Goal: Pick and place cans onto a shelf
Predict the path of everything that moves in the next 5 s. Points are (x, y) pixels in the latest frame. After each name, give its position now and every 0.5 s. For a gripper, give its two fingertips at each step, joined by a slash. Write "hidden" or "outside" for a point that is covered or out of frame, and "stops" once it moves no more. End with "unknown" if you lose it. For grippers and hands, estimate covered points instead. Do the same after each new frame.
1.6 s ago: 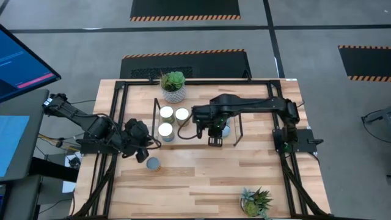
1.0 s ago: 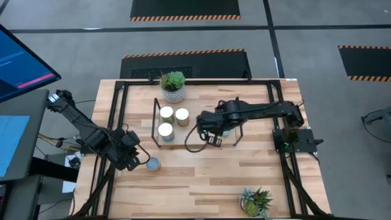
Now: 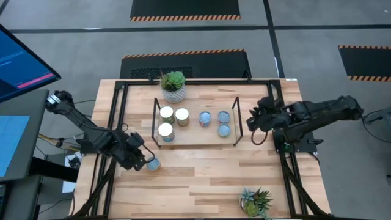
short orange can: (153, 164) (154, 165) (154, 166) (163, 171) (182, 154) (197, 142) (202, 139) (205, 135) (206, 133) stops
robot's left gripper: (142, 151)/(145, 156) (147, 157)/(150, 161) (148, 162)/(151, 165) (159, 166)/(159, 167) (180, 144)/(180, 144) (197, 132)/(197, 132) (204, 131)/(204, 131) (205, 128)/(205, 128) (207, 126)/(207, 126) (207, 122)/(207, 124) (202, 136)/(202, 138)

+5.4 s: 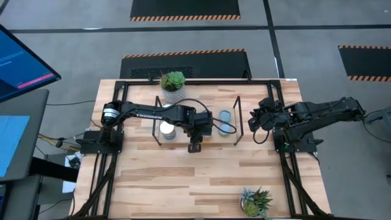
robot's left gripper: (202, 139)/(202, 141) (204, 142)/(203, 144) (206, 140)/(205, 142) (207, 139)/(207, 141) (207, 137)/(206, 139) (191, 131)/(191, 133) (182, 114)/(182, 117) (152, 100)/(152, 103) (134, 101)/(134, 104) (138, 114)/(138, 117) (143, 120)/(143, 123)
robot's right gripper: (249, 112)/(253, 109) (249, 112)/(253, 109) (249, 112)/(253, 110) (249, 112)/(253, 110) (249, 112)/(253, 110) (249, 112)/(253, 110) (248, 115)/(252, 112) (248, 116)/(251, 112) (256, 110)/(258, 106) (265, 90)/(264, 85) (240, 78)/(243, 73)

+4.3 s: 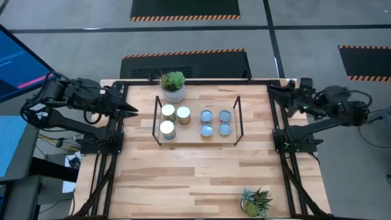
robot's left gripper: (137, 111)/(137, 113) (137, 113)/(137, 116) (151, 127)/(151, 129) (153, 134)/(152, 136) (154, 137)/(153, 139) (152, 143)/(151, 145) (155, 148)/(154, 150) stops
robot's right gripper: (265, 91)/(265, 87) (251, 84)/(253, 78) (215, 77)/(218, 72) (187, 102)/(189, 97) (178, 112)/(180, 109) (182, 115)/(183, 114) (187, 119)/(187, 119) (185, 125)/(185, 124) (185, 121)/(186, 121) stops

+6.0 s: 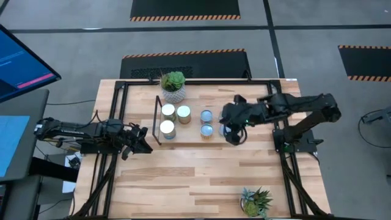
robot's right gripper: (219, 123)/(219, 122) (237, 129)/(237, 127) (242, 121)/(242, 119) (237, 113)/(237, 112) (213, 104)/(213, 103) (189, 103)/(190, 102) (184, 112)/(184, 111) (182, 110)/(182, 110) (173, 101)/(173, 101) (177, 110)/(177, 109) (183, 111)/(183, 111)

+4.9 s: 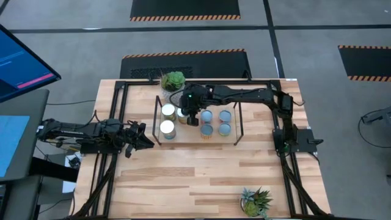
robot's right gripper: (182, 112)/(182, 112) (185, 111)/(185, 110) (186, 111)/(186, 110) (183, 108)/(183, 107) (201, 115)/(201, 115) (218, 121)/(219, 120) (214, 118)/(214, 117) (203, 115)/(203, 115) (198, 112)/(198, 112) stops

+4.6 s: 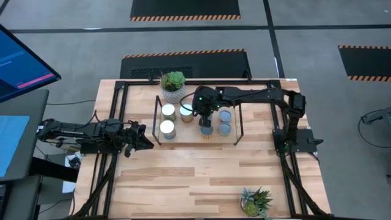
robot's left gripper: (154, 146)/(153, 148) (154, 146)/(153, 148) (154, 146)/(153, 148) (154, 146)/(153, 148) (154, 146)/(153, 148) (151, 149)/(151, 150) (148, 129)/(149, 130) (150, 128)/(150, 130) (138, 117)/(139, 119) (140, 101)/(141, 103) (166, 109)/(166, 111)
robot's right gripper: (196, 113)/(196, 113) (198, 116)/(198, 115) (200, 116)/(200, 116) (200, 116)/(200, 116) (194, 112)/(194, 111) (199, 117)/(199, 117) (211, 109)/(211, 109) (220, 96)/(220, 95) stops

